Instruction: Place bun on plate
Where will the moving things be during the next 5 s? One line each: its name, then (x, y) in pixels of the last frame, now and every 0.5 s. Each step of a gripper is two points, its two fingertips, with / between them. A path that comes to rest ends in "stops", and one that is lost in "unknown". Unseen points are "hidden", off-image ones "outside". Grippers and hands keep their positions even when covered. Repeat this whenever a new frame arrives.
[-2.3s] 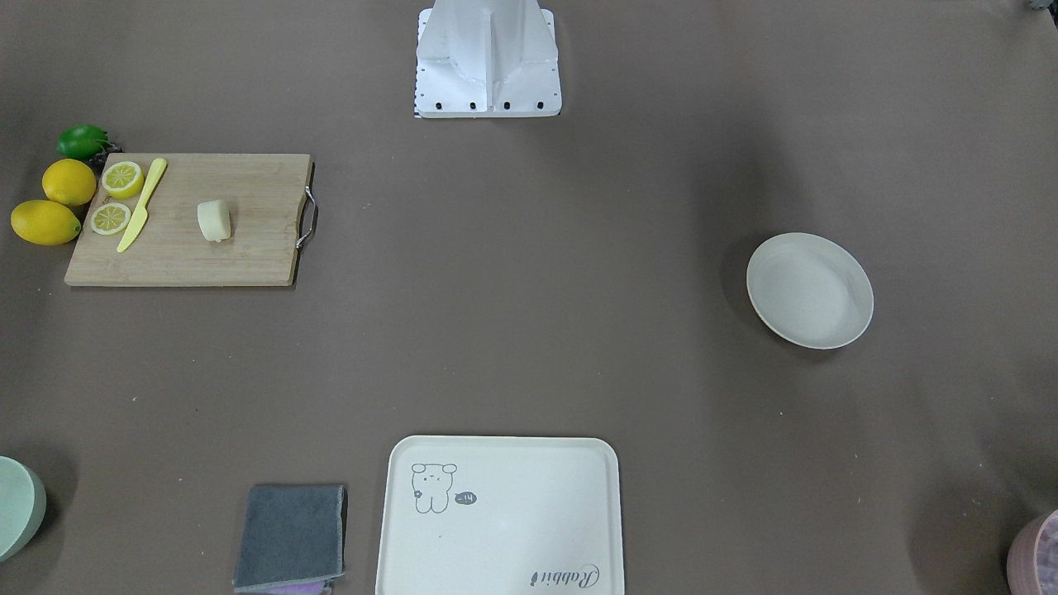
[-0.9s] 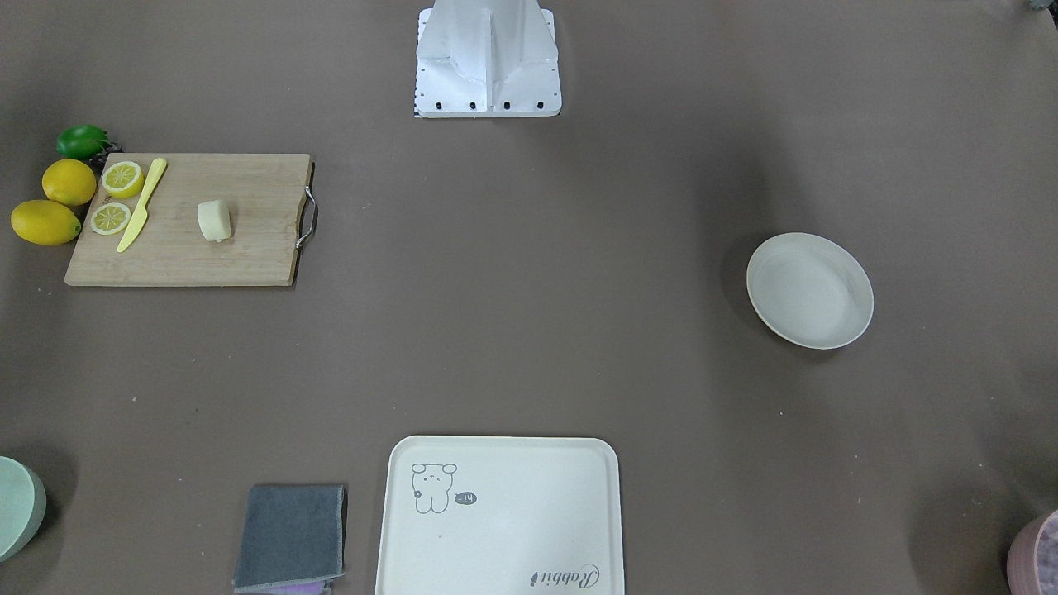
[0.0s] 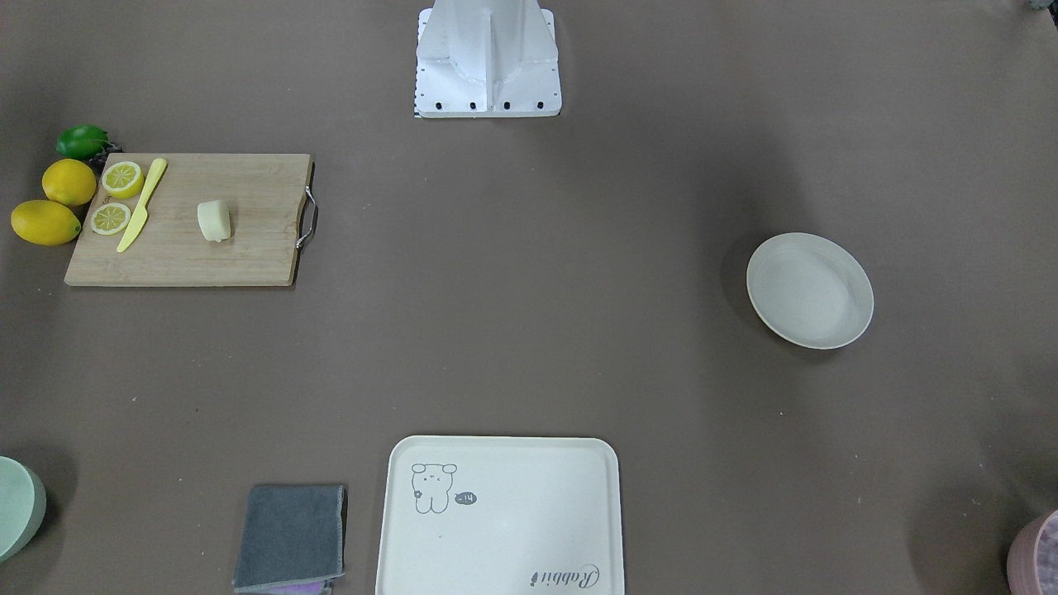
round white plate: (810, 291) (810, 291) (808, 290) (805, 290) (781, 292) (704, 302) (627, 311) (571, 300) (523, 281) (483, 265) (482, 265)
robot's left gripper: outside (1003, 301)/(940, 282) (938, 309)/(884, 293) (893, 305)/(846, 289) (850, 294)/(834, 288) (823, 300)/(821, 300) (709, 318)/(707, 318) (590, 299)/(588, 298) (543, 269)/(541, 268) (543, 263)/(541, 263) (545, 260)/(539, 259)

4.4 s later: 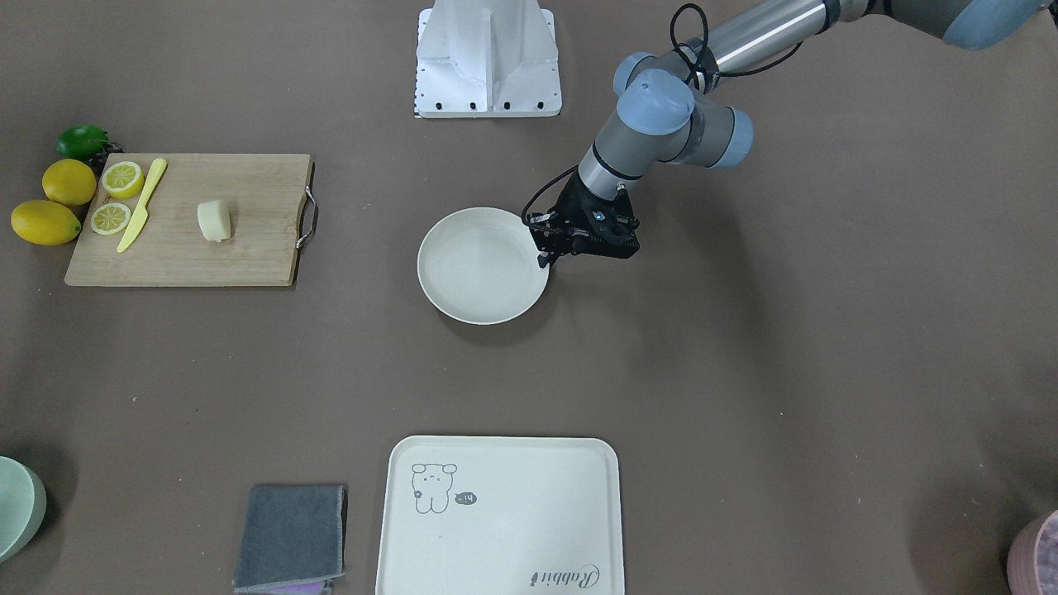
pale steamed bun: (213, 220) (213, 220) (213, 220) (213, 220) (213, 220) (213, 220) (213, 220) (217, 220) (223, 221) (229, 221) (315, 238)
robot's left gripper: (543, 263)/(541, 263) (543, 261)/(540, 260) (576, 255)/(533, 245) (697, 275)/(644, 260) (916, 298)/(854, 281) (1026, 292)/(956, 275) (1035, 292)/(965, 275) stops
robot's right gripper: outside outside outside outside (102, 260)/(33, 260) (183, 254)/(116, 254) (231, 234)/(169, 238) (234, 224)/(176, 229) (234, 221)/(190, 224) (237, 223)/(222, 225) (311, 237)/(305, 237)

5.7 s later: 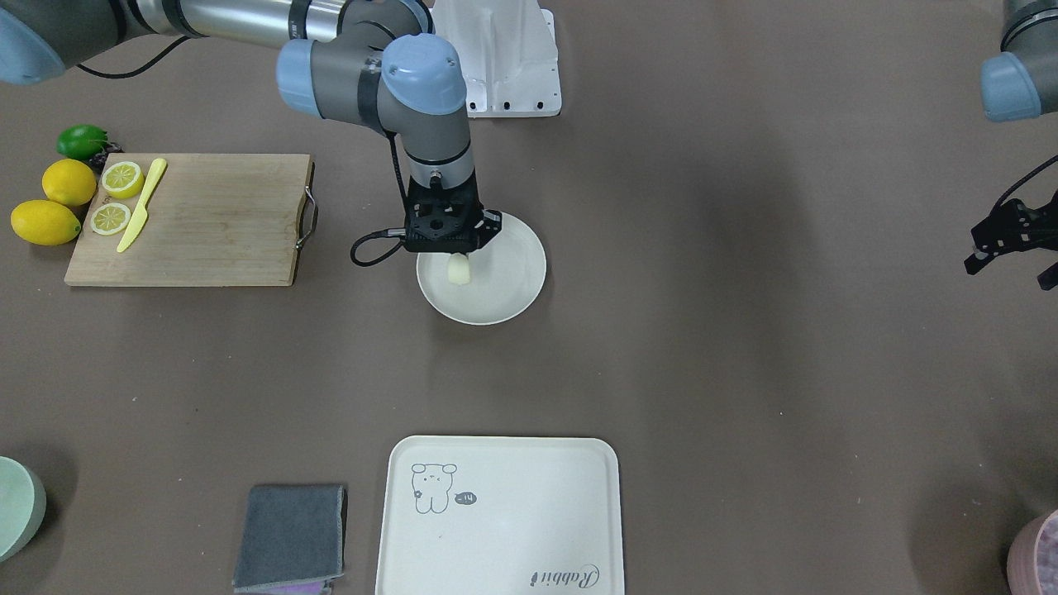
pale steamed bun: (458, 264) (470, 258) (483, 251) stops
robot's left gripper: (1038, 285)/(970, 270) (1038, 284)/(971, 271) (1038, 284)/(971, 271) (1038, 284)/(971, 270) outside/(1040, 261) outside outside stops
robot's right gripper: (463, 271)/(457, 271) (491, 266)/(474, 267) (513, 256)/(456, 258) (508, 254)/(449, 257) (439, 288)/(374, 289) (186, 316)/(106, 321) outside outside outside outside outside

